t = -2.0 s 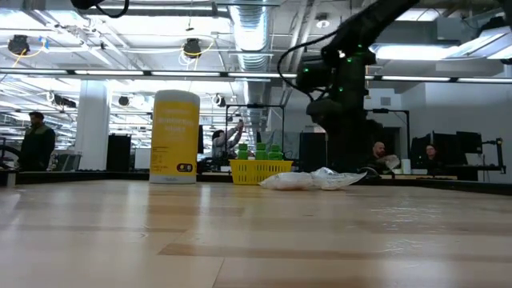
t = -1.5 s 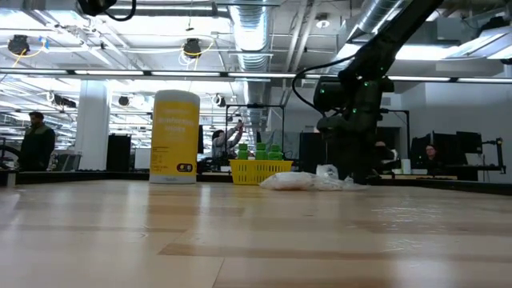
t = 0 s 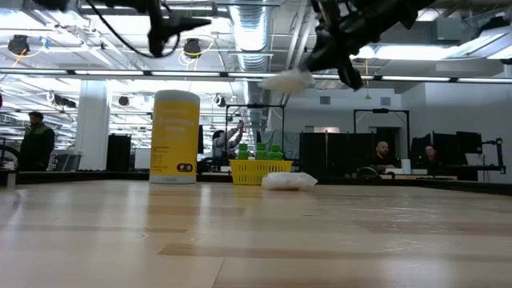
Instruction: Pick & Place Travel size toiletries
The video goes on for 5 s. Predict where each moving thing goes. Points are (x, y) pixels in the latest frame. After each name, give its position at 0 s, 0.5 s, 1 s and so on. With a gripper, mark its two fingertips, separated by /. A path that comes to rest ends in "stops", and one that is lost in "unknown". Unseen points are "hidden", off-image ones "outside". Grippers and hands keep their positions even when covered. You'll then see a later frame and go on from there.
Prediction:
clear plastic bag of white toiletries: (286, 82) (276, 48) (277, 41) (278, 34) (282, 31) (286, 28) hidden hidden hidden hidden hidden
robot's left gripper: (210, 20)/outside (232, 45)/(233, 9) (250, 49)/(251, 15) (254, 35)/(255, 17) (254, 29)/(254, 28) (256, 22)/(256, 22) outside outside outside outside outside
robot's right gripper: (300, 75)/(300, 75) (288, 38)/(288, 38) (286, 34)/(286, 34) (286, 30)/(286, 30) (286, 25)/(286, 25) (286, 17)/(287, 20) (311, 9)/(311, 30) (316, 14)/(317, 34) (315, 15)/(316, 33) (310, 45)/(316, 67) (303, 136)/(317, 148)

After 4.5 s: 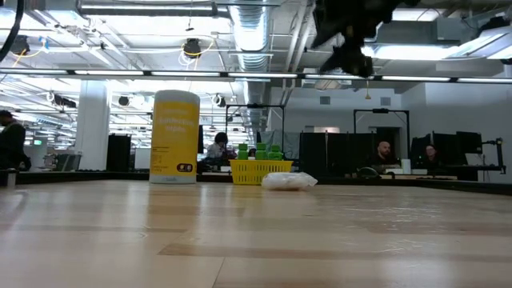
white plastic toiletry packet: (289, 181) (289, 181) (289, 181) (286, 180) (280, 171) (247, 53) (237, 27) (237, 26) (238, 24) hidden hidden
robot's left gripper: outside outside outside (171, 8)/outside (177, 17)/outside (192, 34)/outside (209, 27)/outside (223, 37)/(224, 3) (227, 25)/(227, 16) (224, 8)/(224, 3) outside
robot's right gripper: (310, 45)/(316, 67) (303, 136)/(317, 148) (303, 158)/(317, 165) (301, 188)/(314, 194) (308, 179)/(308, 179) (274, 67)/(274, 67) (266, 41)/(266, 41) (266, 41)/(266, 41) (266, 40)/(266, 40) (271, 35)/(274, 43) (332, 51)/(334, 66)

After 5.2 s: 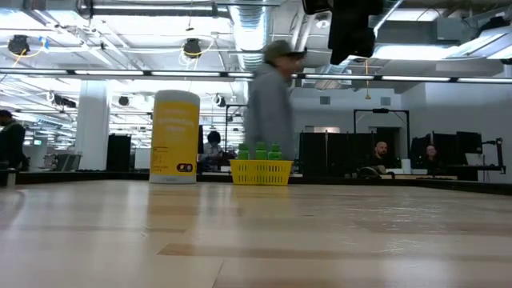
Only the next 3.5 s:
robot's right gripper: (331, 51)/(333, 64) (328, 50)/(330, 63) (328, 50)/(330, 63) (299, 10)/(301, 25) outside outside (351, 5)/(351, 5) (365, 30)/(365, 30)

